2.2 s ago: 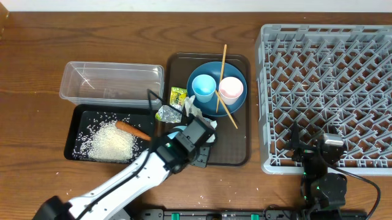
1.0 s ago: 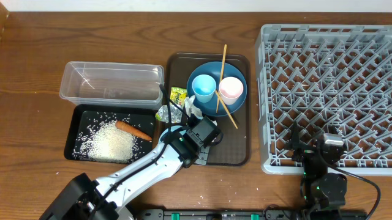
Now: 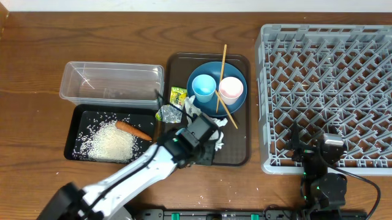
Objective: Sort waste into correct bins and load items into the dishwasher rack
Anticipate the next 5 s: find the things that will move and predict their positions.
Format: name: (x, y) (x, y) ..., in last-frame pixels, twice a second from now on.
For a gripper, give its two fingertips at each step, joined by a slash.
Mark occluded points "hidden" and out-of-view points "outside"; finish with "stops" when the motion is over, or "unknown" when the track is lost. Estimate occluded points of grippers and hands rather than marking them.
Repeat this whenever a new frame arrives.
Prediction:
light blue bowl: hidden (191, 145) (193, 145) (195, 143) (196, 142) (197, 142) (193, 145) (191, 145) (182, 145) stops
crumpled white napkin: (214, 131) (214, 131) (215, 131) (215, 131) (215, 131) (215, 131) (215, 131) (215, 132) (215, 129) (201, 113) (157, 92)
left gripper: (194, 141)/(208, 150) (195, 133)/(212, 142) (198, 129)/(215, 137) (200, 128)/(216, 136) (202, 127)/(217, 135) (206, 127)/(216, 132) (210, 130)/(215, 132) (212, 130)/(215, 132) (211, 128)/(214, 130) (195, 115)/(198, 117) (154, 97)/(157, 100)

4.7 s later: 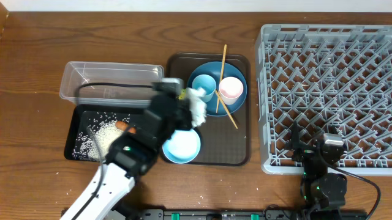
crumpled white napkin: (196, 106) (132, 82) hidden hidden hidden (115, 93) stops
left gripper: (189, 110)/(192, 112) (131, 89)/(134, 92) (124, 82)/(131, 92) (118, 76)/(129, 93) (146, 86)/(152, 104) (182, 101)/(183, 121) (190, 103)/(188, 122) (189, 104)/(188, 122) (189, 105)/(188, 121) (190, 107)/(189, 119) (191, 109)/(190, 117)

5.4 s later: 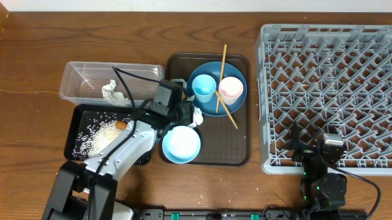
crumpled white napkin: (193, 111) (194, 108) (195, 103) hidden hidden hidden (131, 88) stops
left gripper: (192, 111)/(191, 115) (193, 108)/(192, 112) (193, 105)/(192, 109) (178, 99)/(181, 103) (153, 92)/(163, 96) (134, 91)/(150, 95) (143, 115)/(160, 119) (151, 117)/(167, 122) (155, 115)/(172, 119) (159, 113)/(173, 116) (162, 113)/(172, 115)

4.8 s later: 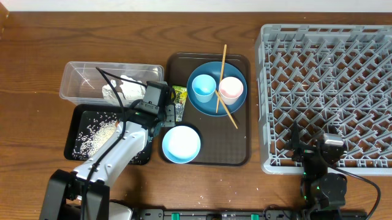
yellow foil snack wrapper: (174, 105) (174, 105) (172, 99) (169, 89) (166, 79) (151, 73) (141, 73) (142, 74) (142, 78) (139, 84) (136, 89)
left gripper: (161, 113)/(173, 116) (165, 113)/(171, 115) (164, 110)/(168, 111) (160, 103)/(164, 104) (156, 97)/(160, 98) (150, 91)/(154, 92) (148, 89)/(152, 89) (149, 89)/(153, 89) (148, 90)/(152, 91) (143, 85)/(150, 94) (138, 79)/(147, 98)

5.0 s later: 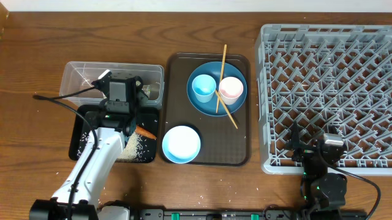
left gripper: (138, 79)/(147, 98) (155, 85)/(162, 105) (174, 90)/(174, 111) (178, 90)/(177, 112) (179, 90)/(177, 112) (189, 91)/(186, 113) (202, 93)/(197, 116) (207, 91)/(203, 113) (204, 85)/(202, 106) (200, 82)/(200, 104) (202, 88)/(200, 110)

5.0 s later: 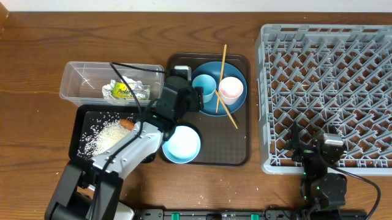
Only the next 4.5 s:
light blue cup: (204, 88) (204, 88) (205, 89) (205, 92) (205, 97) (201, 94) (185, 87) (188, 92) (190, 95) (190, 96)
left gripper: (202, 88)/(200, 110) (206, 91)/(204, 112) (205, 92)/(203, 113) (201, 98)/(200, 112) (200, 103)/(200, 110) (192, 100)/(192, 105) (175, 86)/(173, 90) (177, 86)/(175, 90) (180, 89)/(178, 92) (180, 90)/(178, 93)
right gripper: (295, 122)/(296, 122) (295, 122)/(296, 122) (295, 122)/(296, 122) (295, 122)/(296, 122) (295, 122)/(296, 122) (295, 122)/(296, 122) (295, 122)/(296, 122) (295, 122)/(296, 122) (291, 124)/(296, 123) (277, 128)/(297, 121)

